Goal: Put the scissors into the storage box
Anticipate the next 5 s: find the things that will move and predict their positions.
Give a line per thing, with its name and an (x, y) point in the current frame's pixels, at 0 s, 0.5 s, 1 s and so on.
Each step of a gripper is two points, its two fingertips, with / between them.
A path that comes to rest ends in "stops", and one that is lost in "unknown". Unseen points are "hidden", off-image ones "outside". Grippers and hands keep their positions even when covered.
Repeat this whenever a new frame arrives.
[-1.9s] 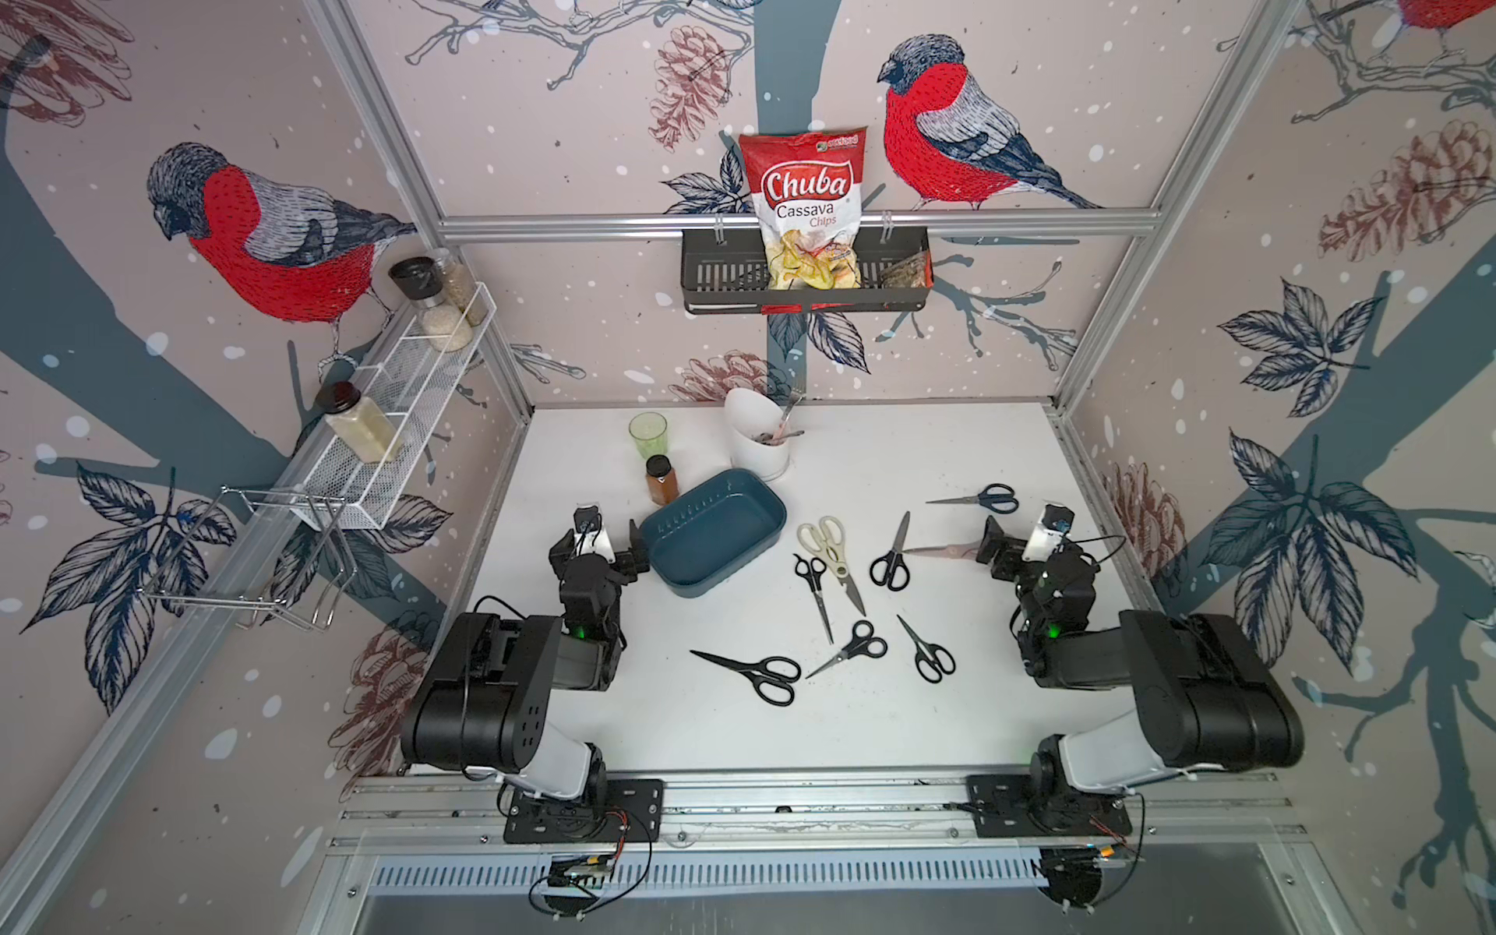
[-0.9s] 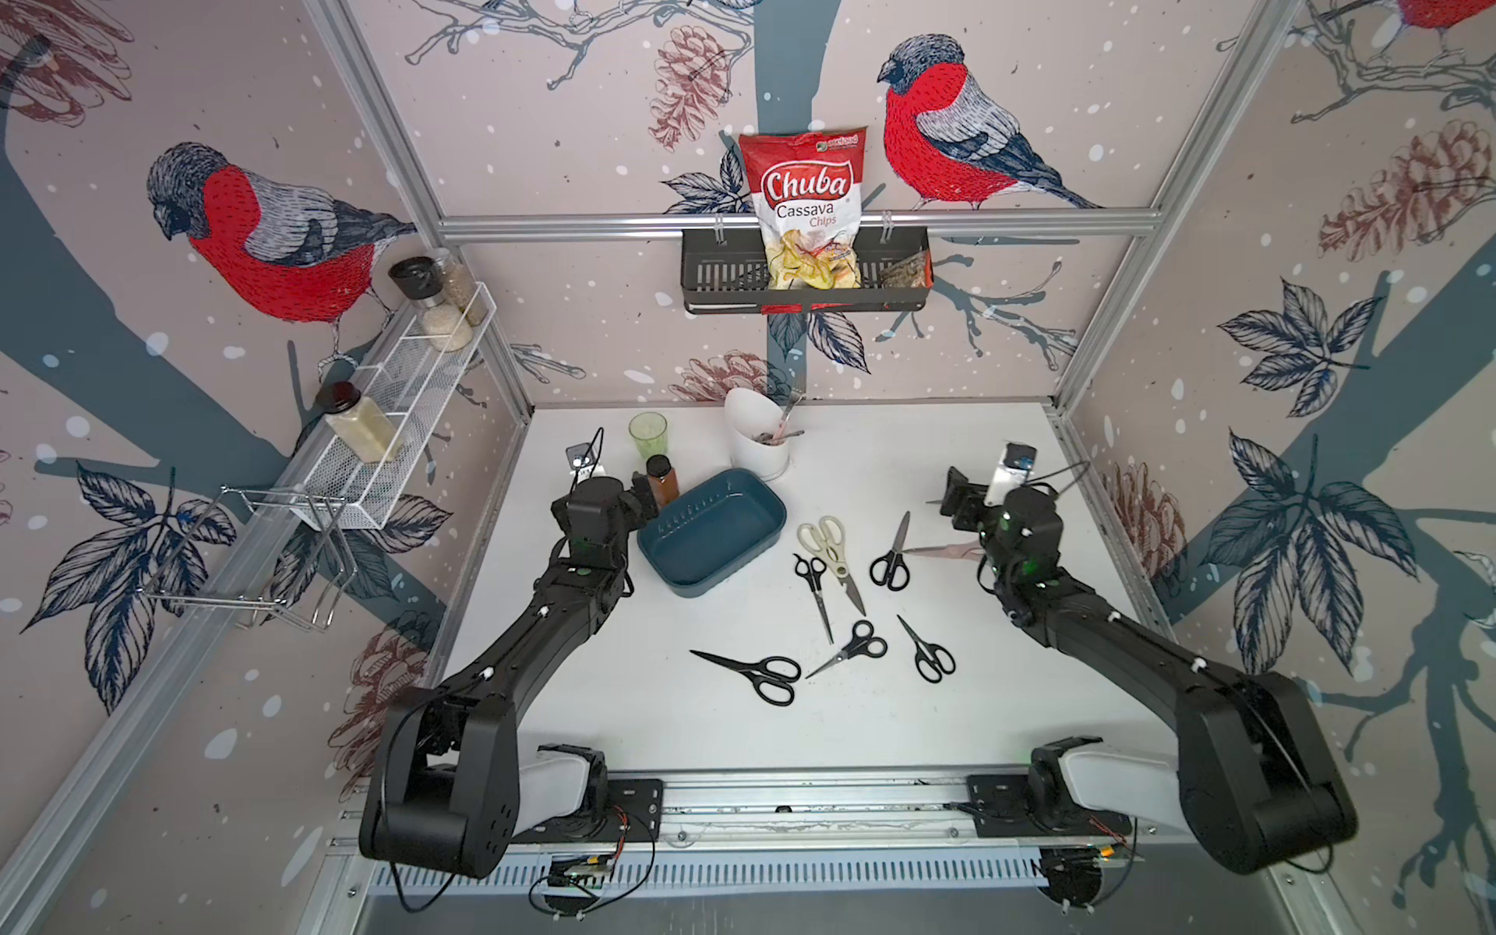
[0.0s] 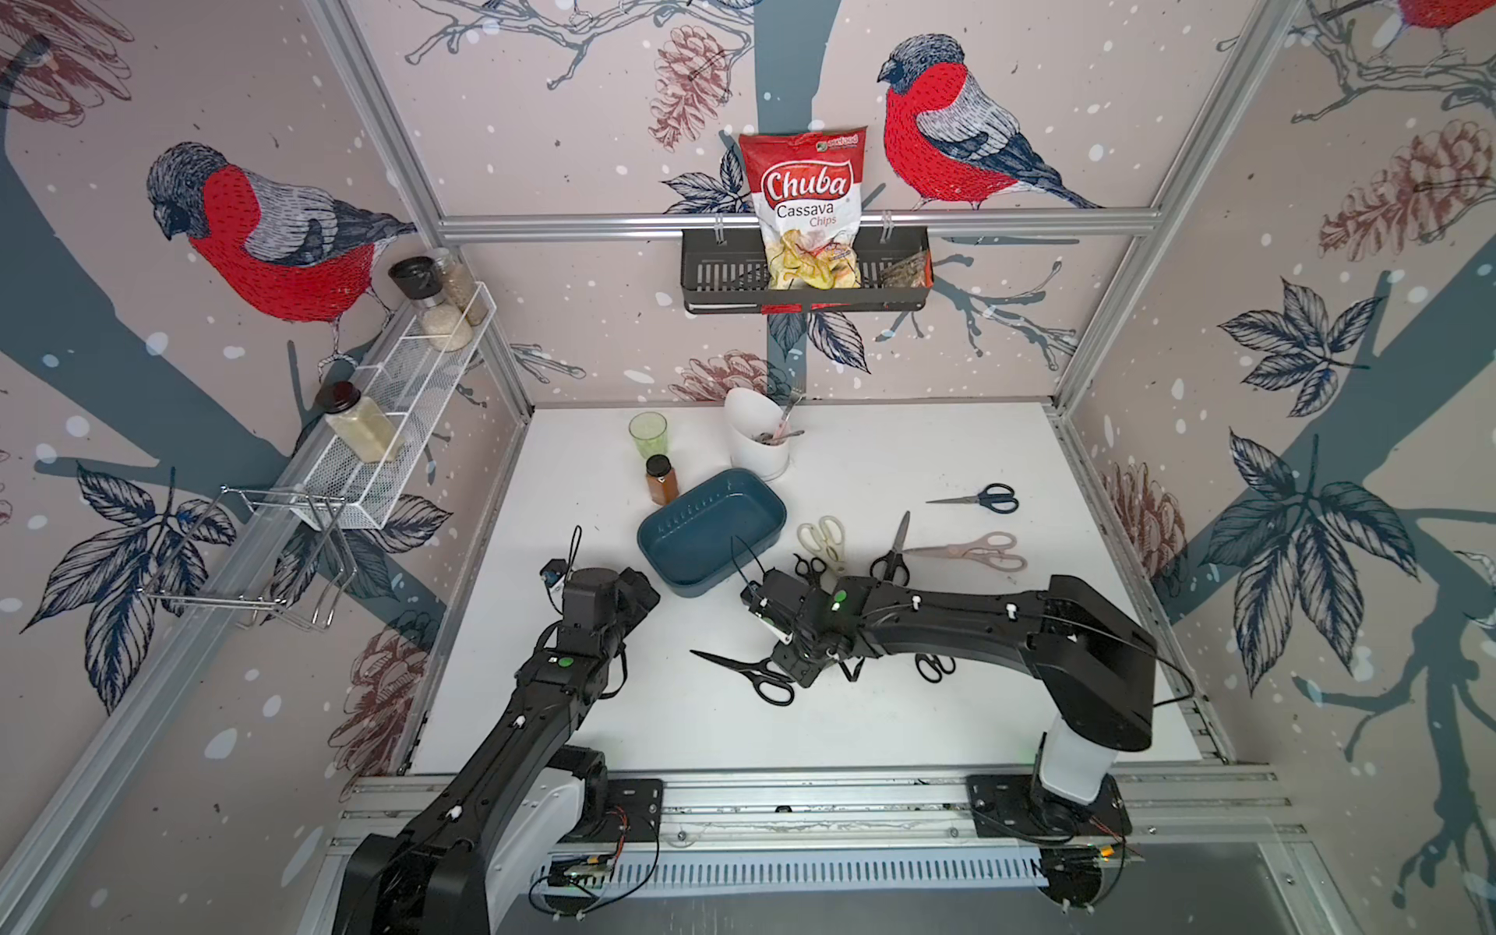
large all-black scissors: (753, 676) (753, 676) (753, 676) (756, 671) (759, 666) (753, 592) (728, 510) (720, 518) (723, 528) stops
robot's left gripper: (603, 615)/(642, 577) (598, 617)/(632, 576) (596, 619)/(629, 578) (592, 624)/(625, 582) (584, 614)/(617, 572) (588, 594)/(622, 553) (592, 595)/(626, 554) (568, 575)/(597, 530) stops
robot's right gripper: (789, 659)/(800, 645) (784, 669)/(793, 654) (786, 672)/(792, 661) (787, 669)/(788, 666) (789, 667)/(790, 664) (794, 607)/(796, 605) (744, 534)/(747, 535) (704, 537)/(705, 539) (688, 551)/(690, 554) (696, 554)/(698, 557) (695, 547)/(703, 561)

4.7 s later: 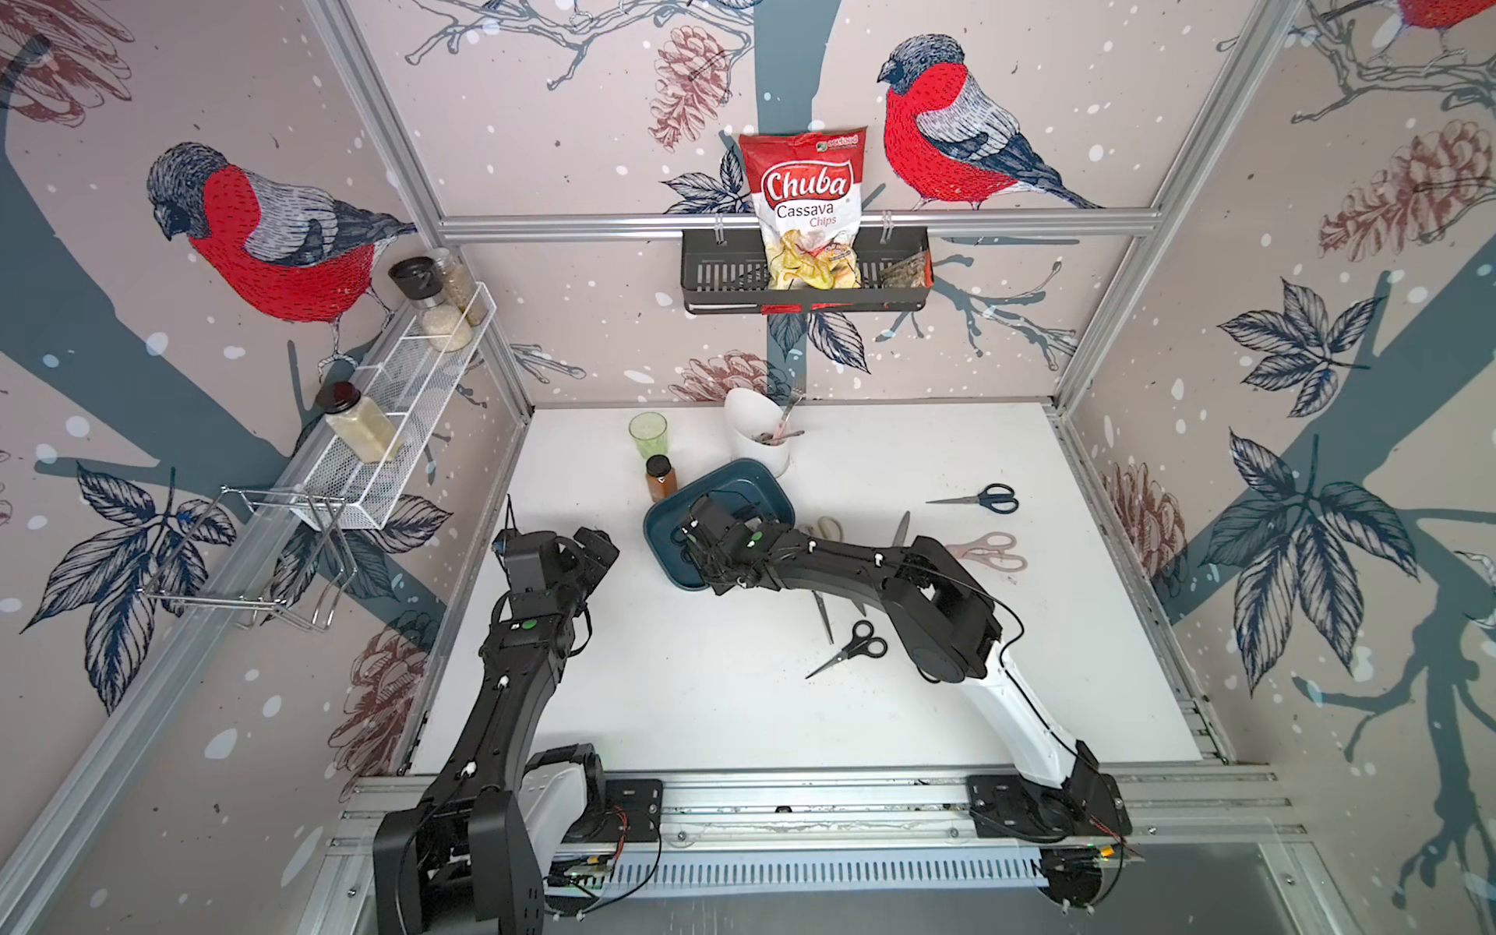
teal storage box: (718, 524) (713, 529) (711, 534) (713, 535) (708, 538) (711, 538) (706, 556) (715, 570) (727, 575) stops
large all-black scissors: (727, 535) (723, 543) (720, 547) (720, 547) (713, 549) (713, 552) hidden (715, 577) stops
robot's left gripper: (573, 578)/(604, 535) (573, 577)/(604, 534) (589, 549)/(621, 512) (613, 513)/(653, 494) (648, 536)/(687, 531) (669, 555)/(703, 552) (714, 602)/(748, 595) (758, 583)/(790, 570) (742, 530)/(780, 512) (629, 565)/(664, 535) (625, 583)/(658, 552)
robot's right gripper: (696, 552)/(701, 561) (693, 535)/(703, 552) (712, 497)/(726, 514) (831, 514)/(862, 525) (874, 545)/(903, 551) (860, 558)/(888, 562) (855, 558)/(882, 563) (855, 562)/(882, 566) (839, 565)/(861, 565) (799, 567)/(812, 564) (787, 568)/(799, 565)

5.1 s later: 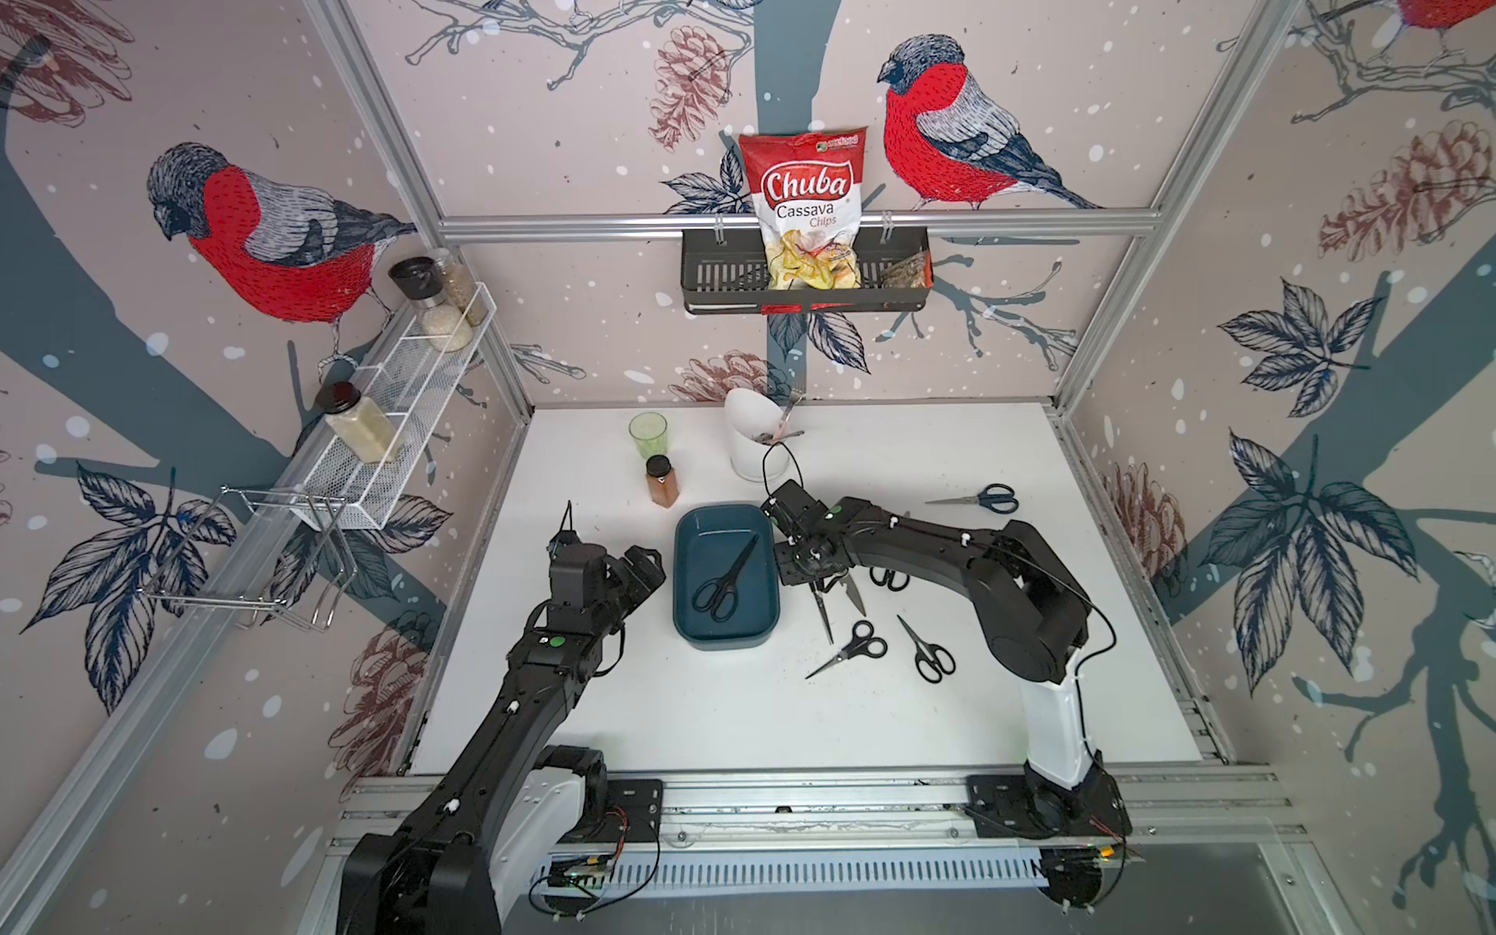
slim black-handled scissors: (816, 591) (816, 591) (816, 588) (820, 573) (827, 554) (810, 539) (754, 546) (725, 567) stops
robot's left gripper: (623, 585)/(657, 554) (621, 590)/(654, 559) (622, 590)/(654, 559) (620, 590)/(653, 558) (621, 586)/(654, 554) (622, 595)/(654, 563) (621, 612)/(653, 579) (619, 596)/(649, 564) (617, 600)/(649, 568) (624, 573)/(658, 545) (665, 573)/(703, 551)
robot's right gripper: (790, 570)/(802, 567) (789, 572)/(800, 569) (790, 572)/(800, 570) (791, 566)/(793, 565) (800, 544)/(802, 544) (796, 515)/(798, 516) (722, 511)/(723, 512) (707, 535)/(709, 536) (701, 536)/(712, 541) (731, 507)/(746, 512) (829, 583)/(847, 582)

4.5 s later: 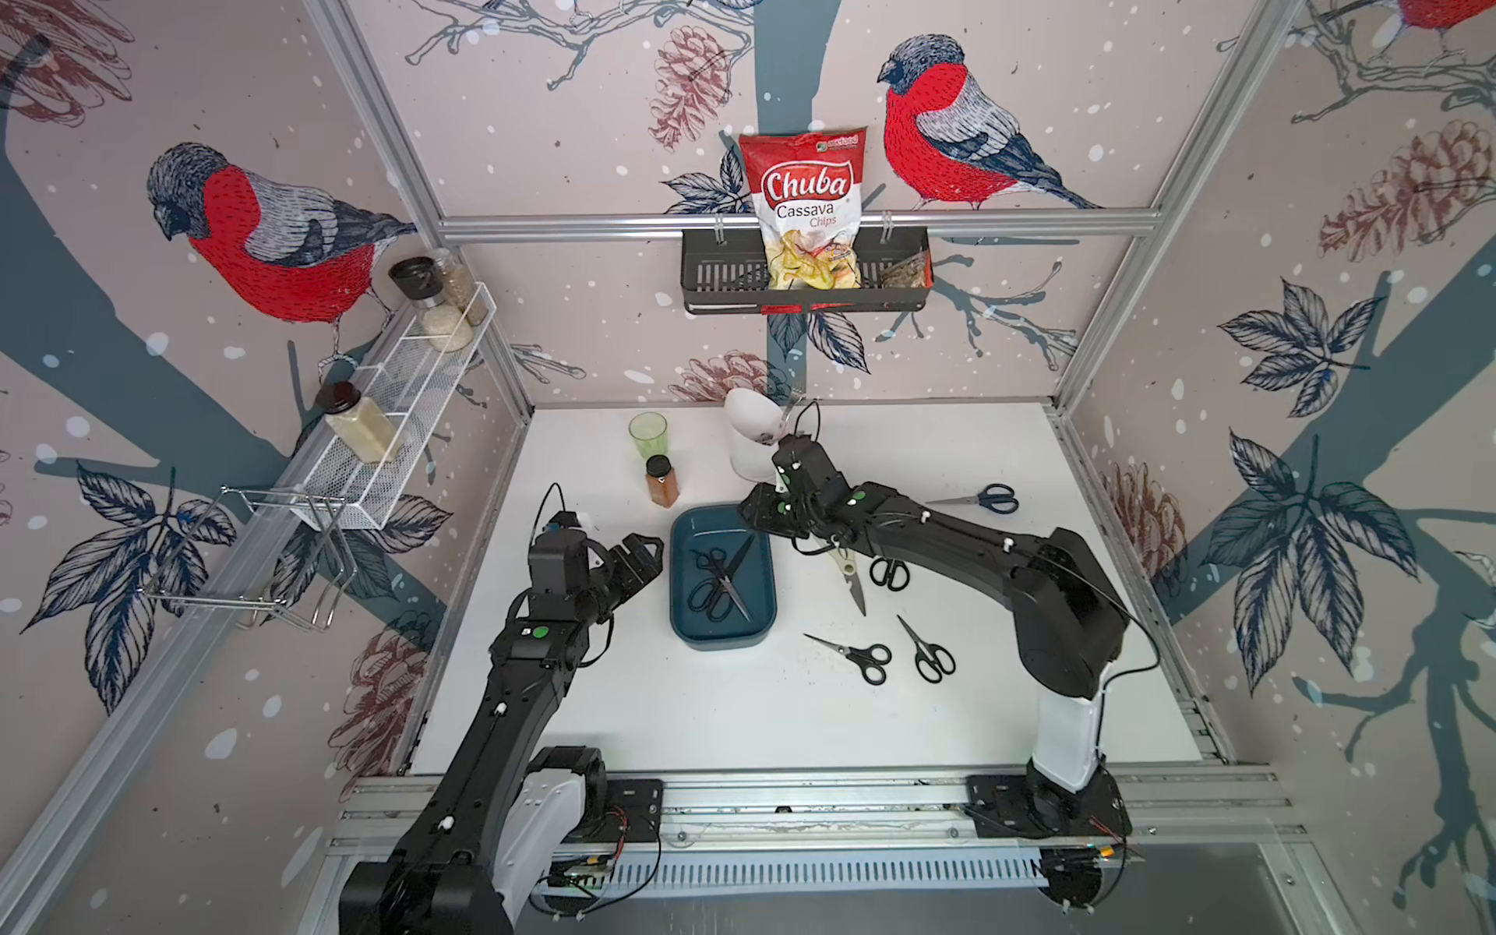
scissors with round dark handles: (853, 654) (853, 654) (853, 654) (853, 654) (853, 654) (852, 647) (849, 627) (826, 560) (747, 544) (727, 562) (731, 577)
robot's left gripper: (626, 570)/(660, 542) (669, 575)/(706, 552) (697, 582)/(736, 561) (703, 585)/(742, 564) (700, 587)/(739, 565) (699, 589)/(738, 567) (695, 588)/(735, 565) (654, 572)/(694, 545) (618, 608)/(654, 573) stops
robot's right gripper: (737, 510)/(753, 513) (835, 589)/(853, 588) (868, 667)/(888, 660) (857, 680)/(871, 672) (862, 680)/(872, 674) (864, 678)/(867, 677) (859, 665)/(862, 664) (838, 587)/(840, 586) (753, 561)/(755, 561) (713, 591)/(716, 591) (728, 602)/(731, 603)

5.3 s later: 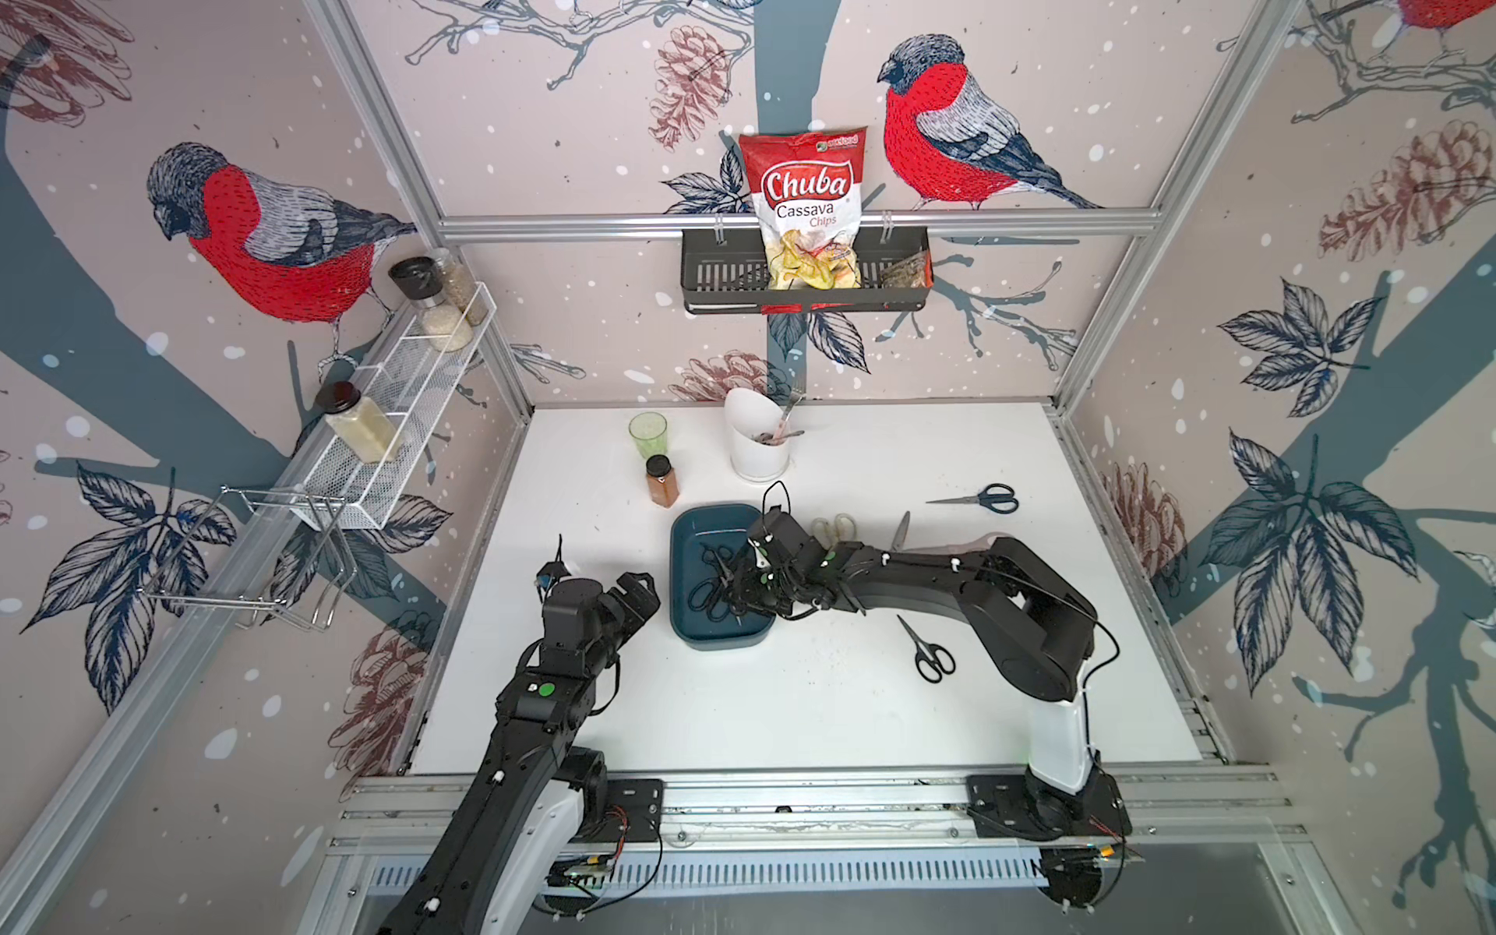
small black scissors: (928, 652) (928, 652) (928, 652) (928, 652) (928, 652) (928, 652) hidden hidden hidden hidden (783, 524)
robot's left gripper: (613, 613)/(648, 578) (622, 599)/(659, 566) (656, 570)/(697, 550) (702, 579)/(747, 569) (728, 577)/(773, 568) (727, 575)/(773, 565) (724, 573)/(770, 564) (721, 575)/(767, 565) (718, 576)/(765, 566) (697, 565)/(746, 553) (641, 579)/(689, 558)
robot's right gripper: (722, 598)/(731, 601) (747, 554)/(759, 558) (856, 542)/(872, 550) (914, 605)/(939, 611) (906, 658)/(929, 658) (913, 667)/(933, 668) (906, 669)/(922, 669) (909, 668)/(916, 668) (910, 664)/(912, 664) (882, 584)/(884, 584) (788, 531)/(789, 531)

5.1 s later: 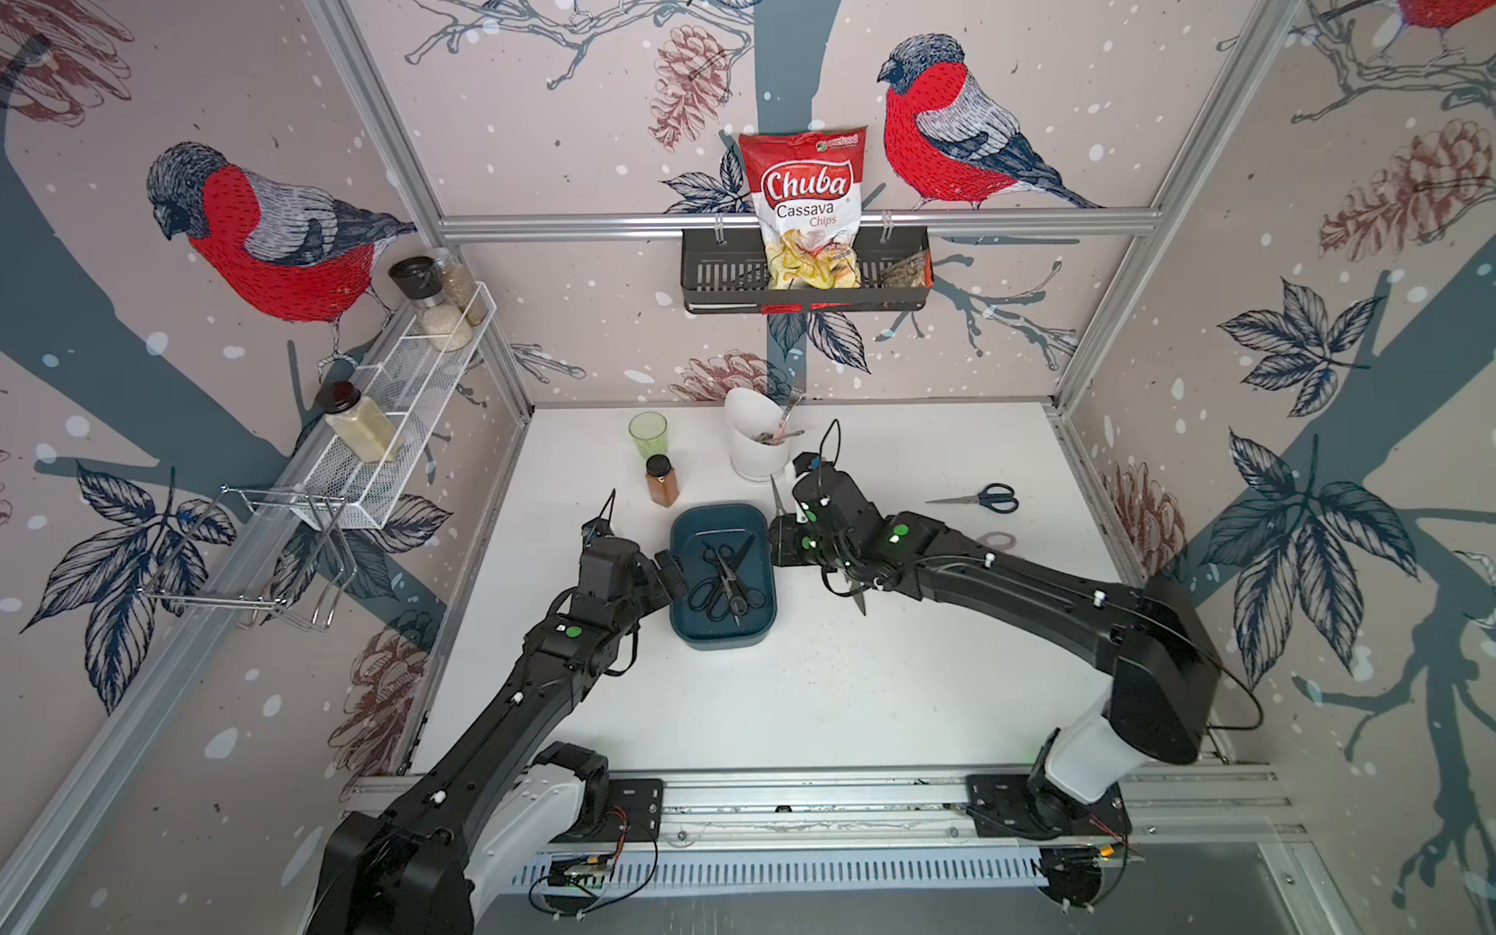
small black scissors: (783, 524) (739, 559) (727, 579) stops
robot's left gripper: (631, 585)/(678, 562) (616, 598)/(662, 570) (616, 593)/(661, 565) (615, 593)/(660, 564) (627, 587)/(670, 559) (651, 581)/(692, 555) stops
robot's right gripper: (768, 535)/(770, 535) (712, 581)/(713, 581) (714, 602)/(716, 602) (703, 602)/(722, 602) (725, 553)/(746, 555) (798, 510)/(818, 514) (853, 511)/(873, 513) (846, 524)/(865, 524) (848, 525)/(858, 524) (851, 523)/(853, 523) (863, 522)/(866, 522)

